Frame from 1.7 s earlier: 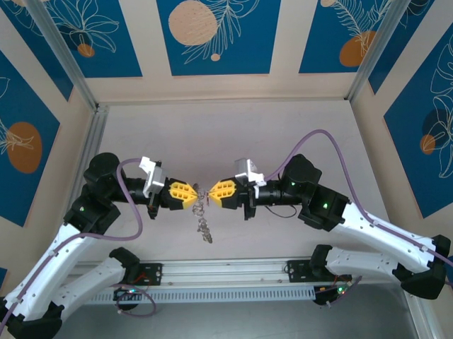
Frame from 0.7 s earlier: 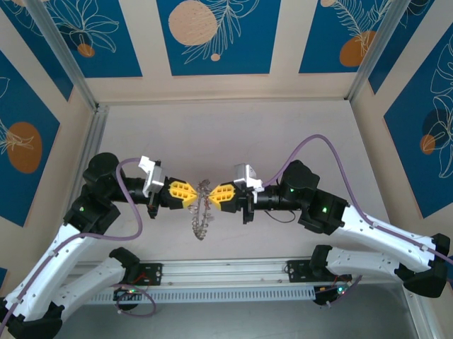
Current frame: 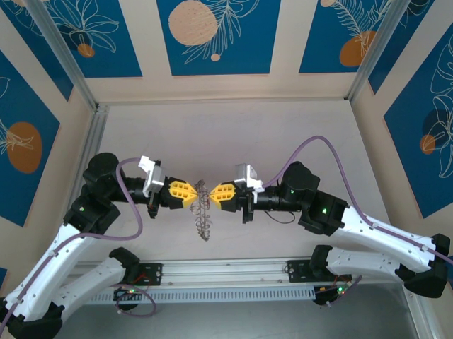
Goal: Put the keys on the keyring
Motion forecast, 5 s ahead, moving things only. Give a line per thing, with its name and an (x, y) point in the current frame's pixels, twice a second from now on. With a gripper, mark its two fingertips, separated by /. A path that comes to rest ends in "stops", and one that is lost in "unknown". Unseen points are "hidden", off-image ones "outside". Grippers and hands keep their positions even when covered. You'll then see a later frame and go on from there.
large metal keyring with small rings: (202, 210) (202, 212) (201, 212) (204, 207) (209, 199) (213, 190) (210, 183) stops
red key: (209, 202) (209, 202) (209, 202) (214, 201) (218, 195) (222, 187) (220, 185) (218, 182) (217, 179) stops
robot's left gripper: (196, 194)/(196, 194) (196, 194)/(196, 194) (196, 194)/(196, 194) (199, 190)/(199, 190) (210, 177)/(210, 177) (207, 172)/(207, 172) (206, 167)/(206, 167) stops
robot's right gripper: (210, 196)/(210, 196) (210, 197)/(210, 197) (210, 197)/(210, 197) (216, 197)/(216, 197) (222, 183)/(222, 183) (226, 180)/(226, 180) (224, 180)/(224, 180) (221, 176)/(221, 176) (221, 173)/(221, 173) stops

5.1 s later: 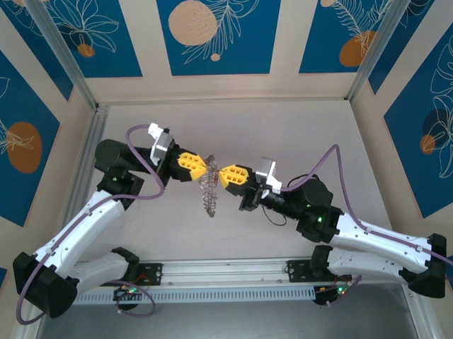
robot's right gripper: (220, 172)/(220, 172) (220, 173)/(220, 173) (218, 174)/(218, 174) (218, 172)/(218, 172) (216, 170)/(216, 170) (214, 171)/(214, 171) (214, 171)/(214, 171) (216, 169)/(216, 169) (213, 167)/(213, 167) (214, 168)/(214, 168) (213, 165)/(213, 165)

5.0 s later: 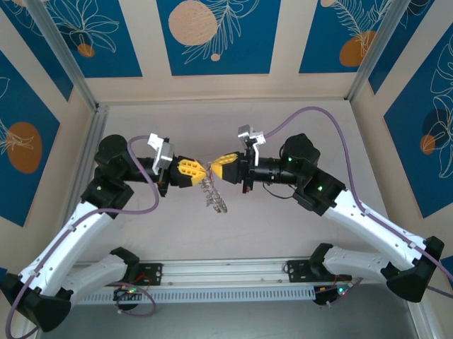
large metal keyring with small rings: (212, 188) (212, 192) (213, 195) (212, 201) (205, 200) (203, 203) (205, 203) (205, 201) (205, 201) (200, 188) (206, 195)
red key: (211, 174) (211, 177) (211, 181) (212, 186) (210, 194) (210, 194) (209, 194) (207, 194) (207, 189) (208, 183) (211, 189)
robot's left gripper: (205, 174)/(205, 174) (205, 177)/(205, 177) (205, 178)/(205, 179) (203, 183)/(203, 183) (200, 185)/(200, 185) (199, 186)/(199, 186) (199, 185)/(199, 186) (200, 186)/(200, 186) (200, 174)/(200, 181) (198, 172)/(199, 180) (200, 181)/(201, 188)
robot's right gripper: (213, 165)/(213, 165) (212, 168)/(212, 168) (211, 170)/(211, 170) (216, 172)/(219, 168) (225, 201)/(226, 187) (214, 199)/(214, 185) (208, 191)/(209, 182) (205, 188)/(205, 185) (206, 178)/(206, 178) (205, 174)/(205, 174) (206, 182)/(206, 182)

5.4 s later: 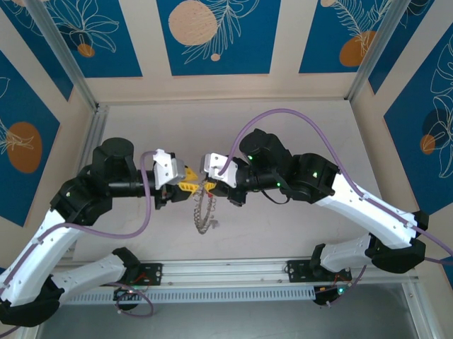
large metal keyring with small rings: (205, 203) (205, 200) (207, 198) (212, 201) (214, 201) (214, 201) (214, 201) (214, 202) (215, 198) (216, 195) (213, 201)
red key: (210, 193) (209, 191) (210, 191) (214, 192) (216, 192) (218, 191) (219, 194) (219, 198) (218, 190) (216, 186) (215, 192)
robot's left gripper: (198, 178)/(199, 186) (202, 180)/(203, 186) (205, 185)/(205, 185) (209, 183)/(209, 183) (211, 185)/(211, 185) (211, 183)/(211, 184) (213, 183)/(213, 183) (214, 184)/(214, 184) (212, 176)/(213, 184) (206, 174)/(208, 184) (207, 180)/(208, 187)
robot's right gripper: (206, 186)/(206, 186) (206, 186)/(206, 186) (210, 186)/(210, 186) (212, 188)/(213, 182) (213, 189)/(213, 184) (217, 185)/(217, 184) (217, 189)/(217, 186) (216, 189)/(216, 187) (218, 181)/(218, 181) (213, 184)/(213, 184) (211, 186)/(211, 186)

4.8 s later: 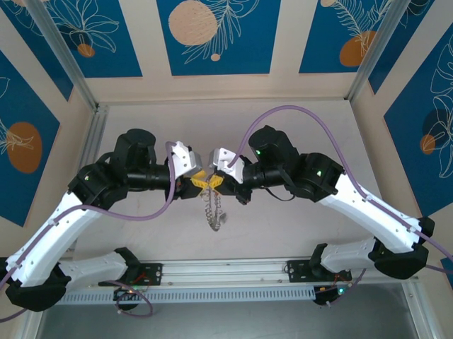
robot's left gripper: (206, 176)/(208, 185) (208, 188)/(209, 188) (211, 186)/(211, 186) (212, 187)/(212, 187) (210, 175)/(211, 183) (208, 179)/(209, 186) (207, 186)/(207, 186) (214, 190)/(214, 190) (213, 187)/(213, 187) (214, 180)/(214, 185) (206, 174)/(208, 184)
robot's right gripper: (211, 185)/(211, 185) (212, 188)/(212, 188) (215, 189)/(215, 184) (216, 188)/(216, 187) (216, 182)/(216, 182) (212, 184)/(212, 184) (211, 186)/(211, 186) (215, 194)/(215, 189) (218, 191)/(218, 188) (220, 188)/(220, 188) (216, 190)/(216, 190)

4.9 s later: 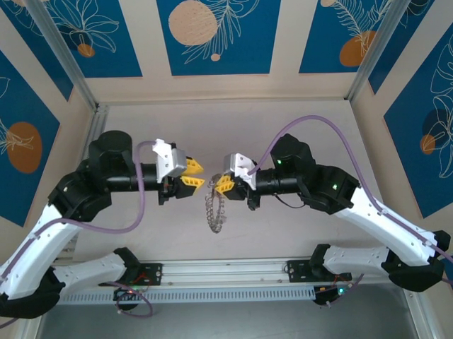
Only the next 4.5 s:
large metal keyring with small rings: (216, 203) (211, 206) (211, 206) (212, 207) (212, 205) (215, 205) (215, 205) (216, 207) (216, 208) (218, 213)
red key: (220, 194) (218, 198) (217, 198) (217, 197) (217, 196) (218, 197) (217, 197) (217, 198) (216, 197) (216, 202)
robot's left gripper: (204, 170)/(206, 181) (208, 180)/(210, 190) (206, 184)/(207, 195) (208, 187)/(209, 194) (209, 191)/(209, 192) (212, 192)/(212, 192) (212, 192)/(212, 192) (213, 192)/(213, 192) (215, 190)/(215, 191) (214, 199)/(214, 199)
robot's right gripper: (217, 188)/(217, 188) (216, 194)/(216, 194) (215, 193)/(215, 193) (214, 193)/(214, 193) (214, 191)/(214, 191) (218, 189)/(218, 189) (219, 190)/(219, 190) (219, 193)/(219, 191) (220, 195)/(220, 192) (234, 200)/(235, 186)

